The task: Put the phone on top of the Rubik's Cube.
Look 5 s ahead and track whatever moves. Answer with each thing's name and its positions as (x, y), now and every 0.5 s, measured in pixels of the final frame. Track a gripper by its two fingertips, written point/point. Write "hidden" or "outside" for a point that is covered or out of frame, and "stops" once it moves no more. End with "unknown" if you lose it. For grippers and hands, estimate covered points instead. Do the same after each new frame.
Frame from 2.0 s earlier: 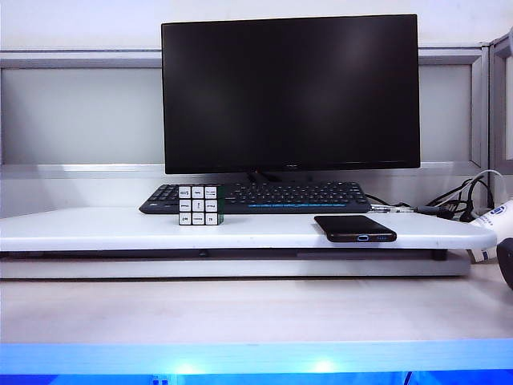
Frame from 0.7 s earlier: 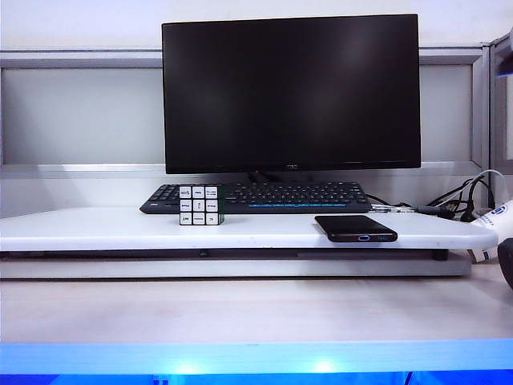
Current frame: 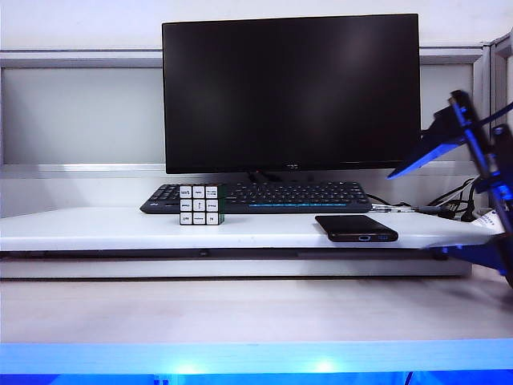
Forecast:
black smartphone: (354, 228) (354, 228) (354, 228) (354, 228) (353, 226) (350, 223) (348, 220) (338, 198) (291, 168) (266, 150) (257, 145)
robot's right gripper: (399, 169)/(427, 238) (377, 179)/(402, 242) (359, 195)/(384, 256) (361, 206)/(378, 248) (363, 215)/(371, 235) (362, 215)/(365, 221) (361, 214)/(363, 219) (353, 192)/(355, 197) (304, 159)/(306, 164) (276, 137)/(277, 142) (269, 131)/(271, 135)

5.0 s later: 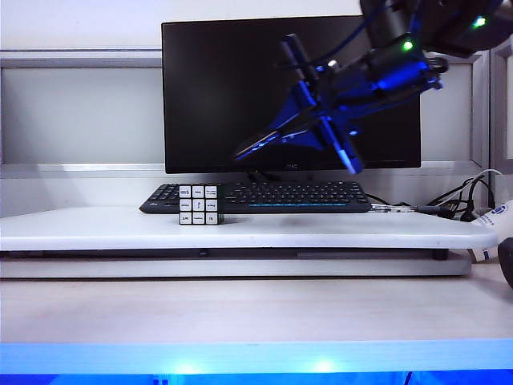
black smartphone: (256, 144) (231, 154) (206, 161) (198, 174) (197, 177) (197, 178) stops
robot's right gripper: (268, 132)/(270, 136) (244, 141)/(246, 145) (214, 151)/(216, 155) (208, 167)/(209, 171) (210, 171)/(212, 175) (205, 176)/(206, 180) (202, 173)/(205, 184) (198, 161)/(208, 195) (202, 155)/(215, 201) (226, 161)/(240, 205) (248, 164)/(263, 203)

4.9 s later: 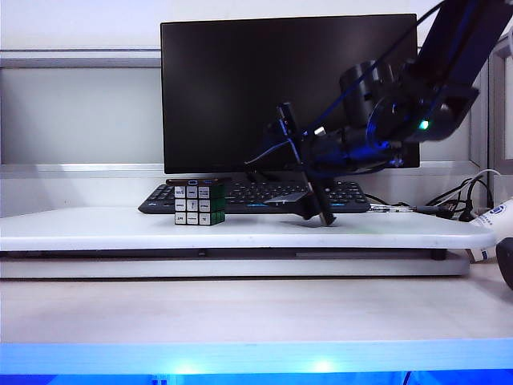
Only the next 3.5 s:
robot's right gripper: (247, 164)/(261, 203) (260, 161)/(286, 192) (291, 146)/(321, 158) (347, 171)/(373, 176) (407, 147)/(422, 149) (489, 156)/(490, 157) outside outside

